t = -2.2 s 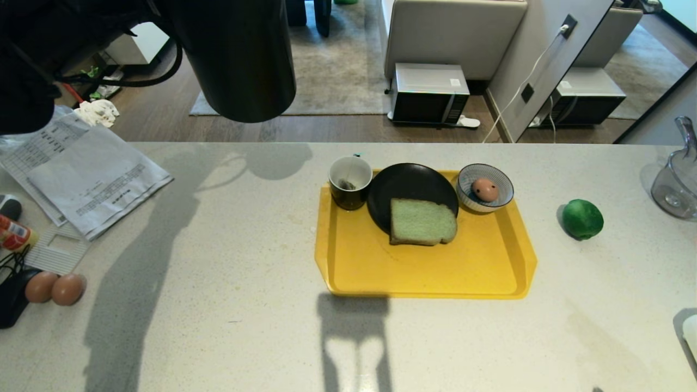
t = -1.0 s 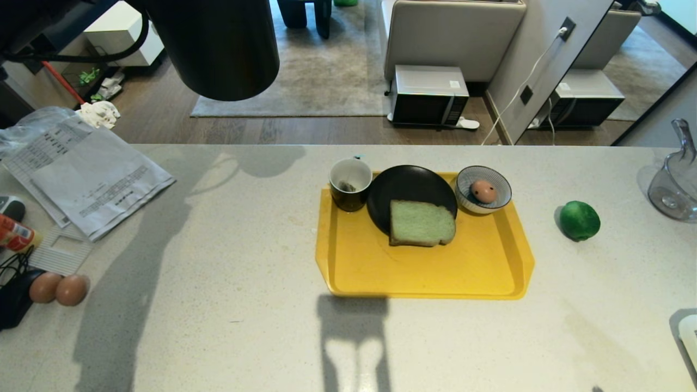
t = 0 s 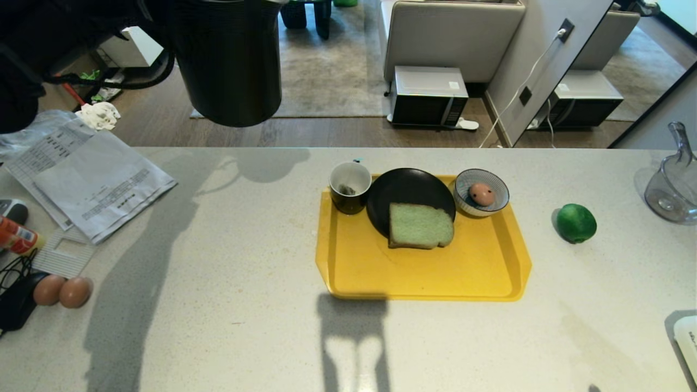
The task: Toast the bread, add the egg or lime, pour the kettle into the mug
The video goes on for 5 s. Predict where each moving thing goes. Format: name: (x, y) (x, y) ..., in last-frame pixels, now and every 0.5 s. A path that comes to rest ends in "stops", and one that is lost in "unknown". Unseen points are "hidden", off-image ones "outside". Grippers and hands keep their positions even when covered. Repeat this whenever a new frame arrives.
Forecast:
black kettle: (220, 45) (226, 54) (231, 63) (234, 66) (235, 68) (238, 72) (242, 78) (251, 87) (265, 95) (265, 87) (270, 88)
robot's left gripper: outside outside (167, 4) (173, 12) (171, 10) (174, 22) (185, 26) (195, 43) (215, 51) (208, 36) (224, 33)

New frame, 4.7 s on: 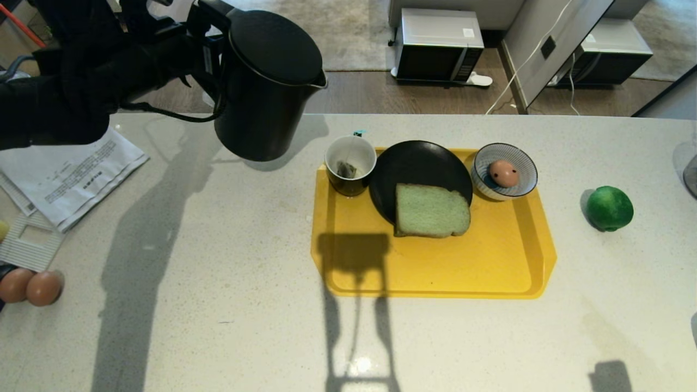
black kettle: (264, 83) (274, 91) (284, 98) (290, 106) (286, 112) (283, 118) (281, 124) (279, 128) (278, 129) (275, 128) (271, 127)
robot's left gripper: (208, 30) (234, 41) (239, 46) (247, 47) (247, 47) (245, 60) (241, 68) (240, 69) (238, 75) (236, 72) (232, 67)

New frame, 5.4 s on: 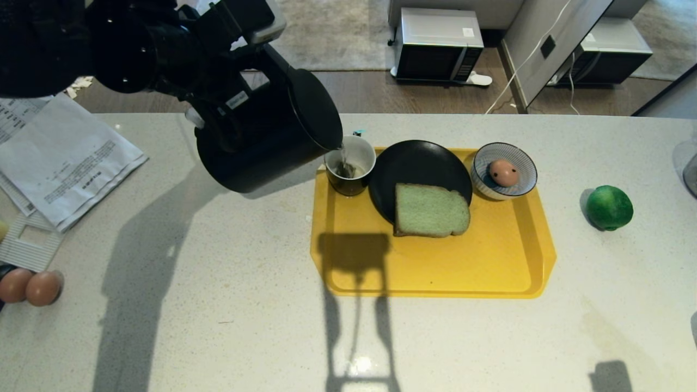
black kettle: (268, 125) (269, 122) (269, 118) (268, 118) (269, 118) (271, 118) (272, 118) (272, 118) (270, 125) (230, 152) (187, 188)
robot's left gripper: (227, 63) (225, 58) (225, 55) (224, 54) (225, 54) (226, 53) (223, 48) (222, 55) (220, 71) (175, 80) (99, 139)

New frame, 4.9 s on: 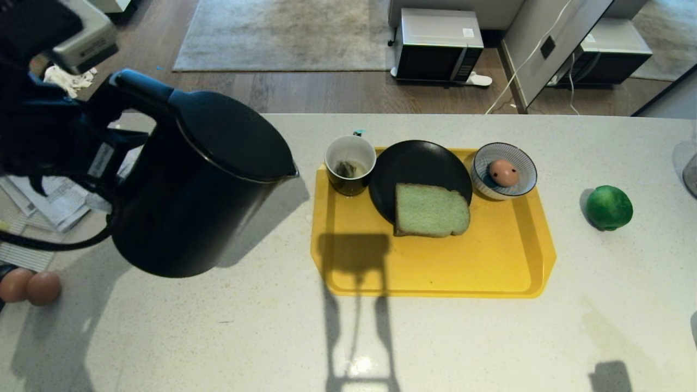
black kettle: (192, 176) (172, 217) (159, 216) (170, 201) (181, 199) (200, 168) (222, 152) (241, 147) (250, 153) (232, 174) (216, 188)
robot's left gripper: (112, 120) (78, 178) (67, 186) (83, 166) (99, 160) (122, 133) (155, 116) (183, 113) (193, 131) (170, 177) (155, 198)

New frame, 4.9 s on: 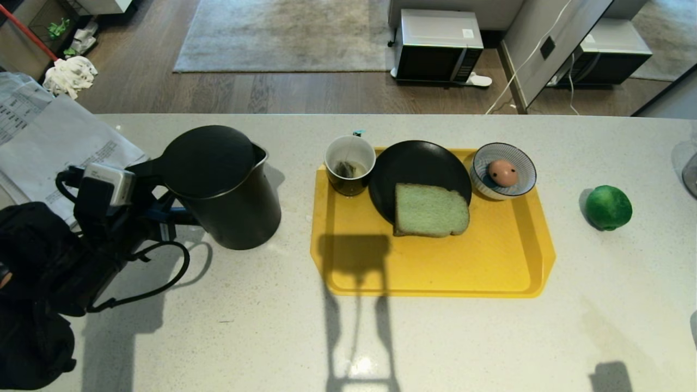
robot's left gripper: (156, 196) (155, 201) (159, 207) (160, 215) (160, 238) (160, 255) (134, 219) outside outside stops

